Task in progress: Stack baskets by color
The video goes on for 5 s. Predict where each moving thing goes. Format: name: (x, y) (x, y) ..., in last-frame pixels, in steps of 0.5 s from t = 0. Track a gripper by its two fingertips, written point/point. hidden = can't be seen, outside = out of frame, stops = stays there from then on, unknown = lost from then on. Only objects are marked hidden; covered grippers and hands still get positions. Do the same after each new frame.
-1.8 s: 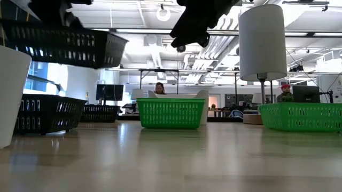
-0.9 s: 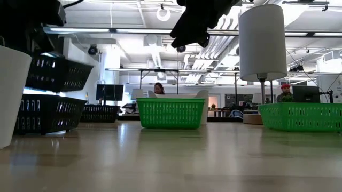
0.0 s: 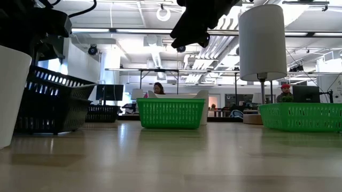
black perforated basket: (43, 90) (38, 103) (38, 103) (38, 103) (38, 106) stops
robot's left gripper: (31, 75)/(31, 75) (37, 78)/(32, 73) (29, 75)/(23, 70) (35, 90)/(30, 89) (47, 96)/(44, 97) (46, 97)/(42, 96) (37, 88)/(33, 87) (22, 83)/(22, 82) (21, 82)/(21, 82) (21, 87)/(20, 87) (22, 91)/(20, 92)

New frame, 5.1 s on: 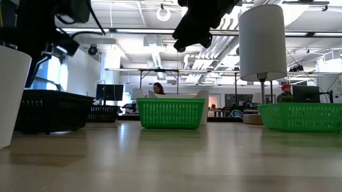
white bin with handles: (5, 96) (5, 96) (5, 96) (5, 96) (6, 96) (9, 95) (14, 89) (35, 58) (67, 43) (94, 57) (120, 72)
robot's left gripper: (28, 86)/(26, 87) (38, 66)/(33, 63) (5, 32)/outside outside outside outside outside outside (67, 54)/(67, 54) (102, 59)/(102, 59) (108, 61)/(108, 61)
robot's right gripper: (174, 39)/(175, 47) (170, 33)/(171, 42) (170, 44)/(174, 51) (170, 44)/(174, 52) (170, 44)/(174, 52) (171, 45)/(175, 52) (171, 44)/(175, 52) (169, 32)/(173, 42) (168, 31)/(174, 39) (165, 20)/(171, 25) (169, 35)/(176, 39)

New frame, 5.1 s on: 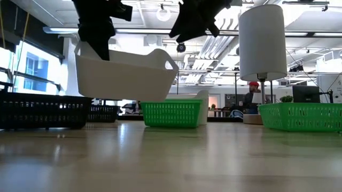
white bin with handles: (126, 75) (127, 74) (128, 71) (134, 71) (138, 70) (136, 61) (133, 54) (159, 71) (153, 56) (162, 61) (172, 66)
robot's left gripper: (108, 61)/(108, 61) (108, 60)/(108, 60) (111, 58)/(111, 58) (114, 57)/(114, 57) (117, 57)/(117, 60) (123, 43)/(122, 43) (121, 25)/(120, 24) (120, 24)/(120, 23) (119, 16)/(118, 15) outside outside
robot's right gripper: (170, 38)/(176, 42) (166, 46)/(173, 51) (164, 57)/(171, 62) (168, 62)/(168, 62) (171, 64)/(171, 64) (168, 63)/(168, 63) (164, 56)/(164, 56) (176, 63)/(176, 63) (173, 49)/(173, 49) (178, 44)/(178, 44) (192, 60)/(192, 60)

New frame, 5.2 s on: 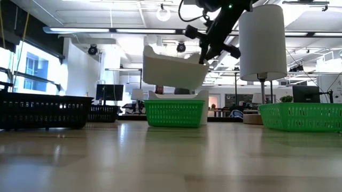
white bin with handles: (175, 68) (181, 68) (183, 70) (183, 83) (184, 89) stops
white bin with handles: (178, 108) (178, 108) (178, 108) (181, 108) (183, 108) stops
robot's left gripper: outside outside outside outside outside outside outside (100, 1)/outside (103, 5)/(104, 3) stops
robot's right gripper: (200, 64)/(200, 64) (208, 66)/(208, 66) (211, 70)/(211, 70) (212, 80)/(212, 80) (212, 80)/(212, 80) (208, 77)/(214, 79) (208, 69)/(213, 71) (192, 54)/(196, 55) (186, 42)/(189, 41) (183, 40)/(187, 38) (185, 54)/(187, 53)

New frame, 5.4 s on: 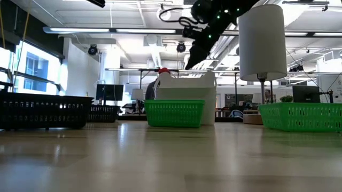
white bin with handles: (185, 91) (185, 91) (185, 91) (186, 91) (186, 91) (187, 96) (188, 100) stops
robot's left gripper: (104, 6)/(104, 4) (104, 6)/(104, 4) (104, 6)/(104, 4) (104, 6)/(104, 4) (104, 6)/(104, 4) (104, 6)/(105, 4) (104, 6)/(105, 4) (102, 8)/(103, 5) (96, 15)/(96, 11) (97, 33)/(98, 32) (100, 55)/(101, 55)
robot's right gripper: (186, 69)/(187, 67) (188, 82)/(190, 79) (191, 82)/(191, 82) (193, 73)/(193, 73) (194, 80)/(194, 80) (195, 87)/(195, 87) (193, 83)/(194, 83) (198, 76)/(198, 77) (201, 70)/(201, 72) (210, 45)/(211, 47) (230, 61)/(231, 62)

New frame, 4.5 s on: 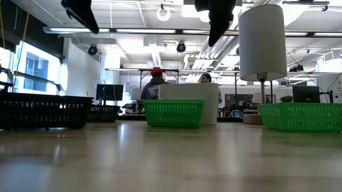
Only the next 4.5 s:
black perforated basket: (96, 114) (96, 114) (96, 114) (96, 114) (96, 114) (95, 114) (90, 108) (84, 101) (74, 88) (61, 64)
robot's left gripper: (97, 33)/(98, 32) (100, 55)/(101, 55) (101, 72)/(100, 73) (99, 87)/(96, 89) (97, 96)/(94, 98) (97, 106)/(93, 109) (94, 111)/(93, 112) (89, 109)/(89, 109) (77, 82)/(77, 82) (73, 53)/(73, 53)
robot's right gripper: (210, 45)/(211, 47) (230, 61)/(231, 62) (237, 67)/(237, 68) (234, 66)/(234, 67) stops

